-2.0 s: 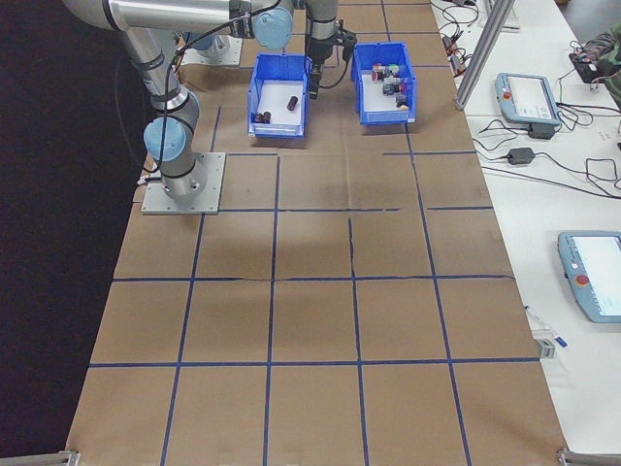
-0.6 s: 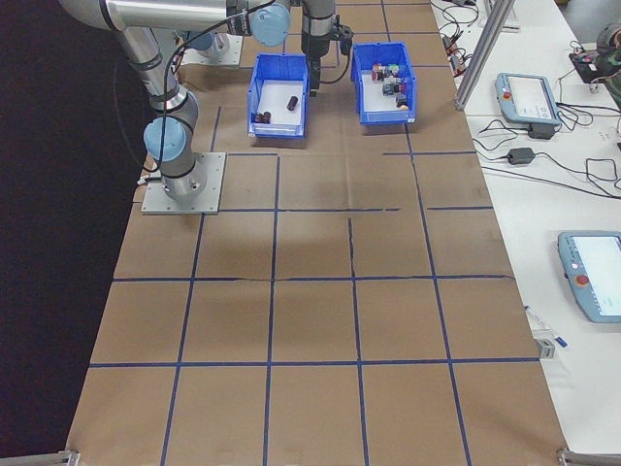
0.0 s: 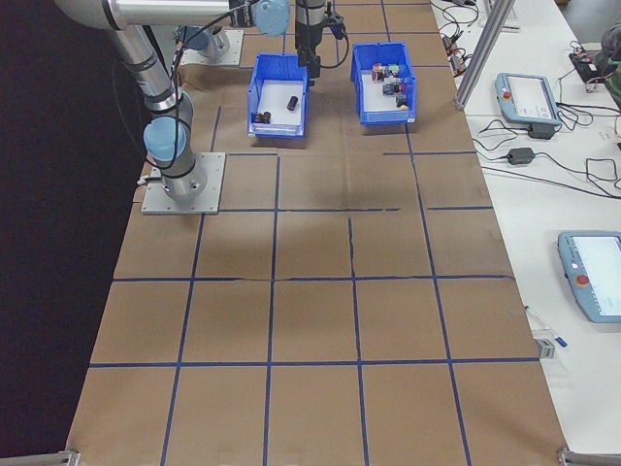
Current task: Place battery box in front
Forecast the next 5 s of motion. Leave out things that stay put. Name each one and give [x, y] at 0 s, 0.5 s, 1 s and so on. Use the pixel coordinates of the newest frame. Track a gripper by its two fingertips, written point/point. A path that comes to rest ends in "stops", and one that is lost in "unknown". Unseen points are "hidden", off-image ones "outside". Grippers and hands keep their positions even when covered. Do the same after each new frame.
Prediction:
blue bin with black batteries: [279, 95] [279, 95] [279, 95] [279, 95] [279, 95] [279, 95] [279, 95] [283, 92] [289, 88] [302, 83] [327, 75]
blue bin with colored buttons: [384, 84] [384, 84] [384, 84] [384, 84] [384, 84] [384, 84] [384, 84] [391, 83] [401, 82] [406, 91] [402, 117]
robot's left gripper: outside/[304, 8] [277, 16]/[293, 27] [253, 40]/[276, 48] [252, 59]/[275, 62] [252, 71]/[275, 72] [252, 78]/[274, 78] [260, 83]/[270, 83] [268, 87]/[268, 87] [269, 86]/[269, 86] [279, 73]/[279, 73] [304, 48]/[304, 48]
robot's right gripper: [302, 68]/[311, 86] [300, 66]/[315, 81] [329, 65]/[351, 76] [345, 55]/[371, 59] [348, 48]/[372, 48] [346, 61]/[368, 62] [349, 73]/[362, 74] [358, 75]/[360, 75] [366, 69]/[367, 69] [386, 78]/[387, 78] [393, 110]/[395, 110]

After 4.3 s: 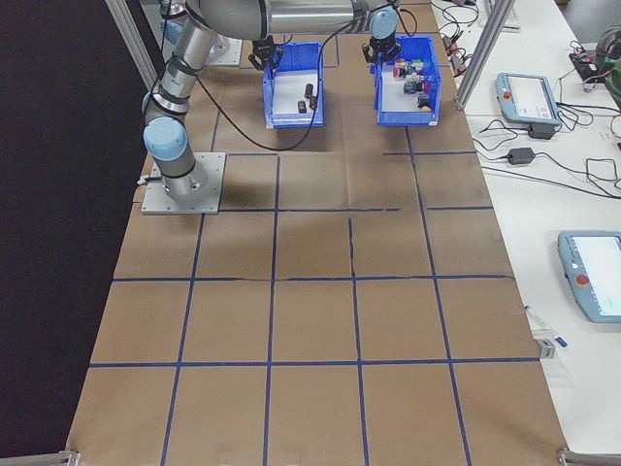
blue bin with black batteries: [293, 85] [318, 78] [344, 71] [367, 66] [378, 78] [388, 90] [386, 94] stops
blue bin with colored buttons: [408, 82] [403, 108] [399, 135] [394, 158] [373, 159] [354, 160] [342, 159] [326, 153] [309, 139] [300, 115] [297, 104]
robot's left gripper: [273, 79]/[273, 79] [295, 56]/[295, 56] [323, 43]/[323, 43] [345, 59]/[345, 59] [361, 76]/[362, 76] [350, 84]/[373, 80] [345, 78]/[369, 75] [337, 30]/[362, 29] outside outside outside
robot's right gripper: [379, 71]/[380, 71] [394, 97]/[395, 97] [385, 132]/[386, 132] [359, 141]/[360, 141] [331, 139]/[333, 139] [320, 144]/[321, 144] [309, 145]/[311, 145] [294, 139]/[295, 139] [282, 123]/[283, 123] [273, 101]/[275, 101] [272, 90]/[274, 90]

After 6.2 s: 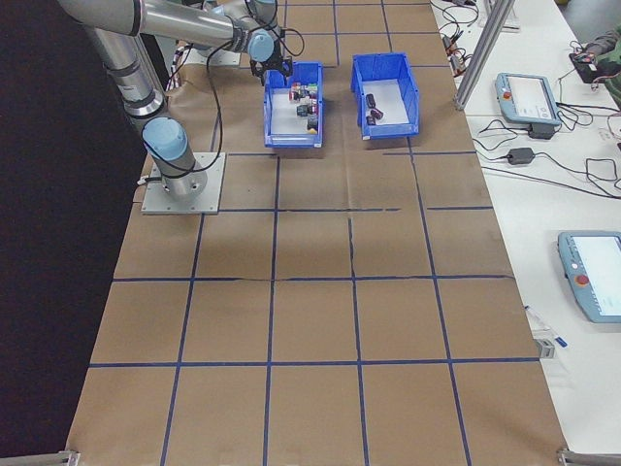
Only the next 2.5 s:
robot's right gripper: [263, 84]/[287, 84] [280, 67]/[304, 70] [305, 64]/[322, 77] [318, 69]/[321, 88] [325, 68]/[319, 87] [325, 69]/[319, 88]

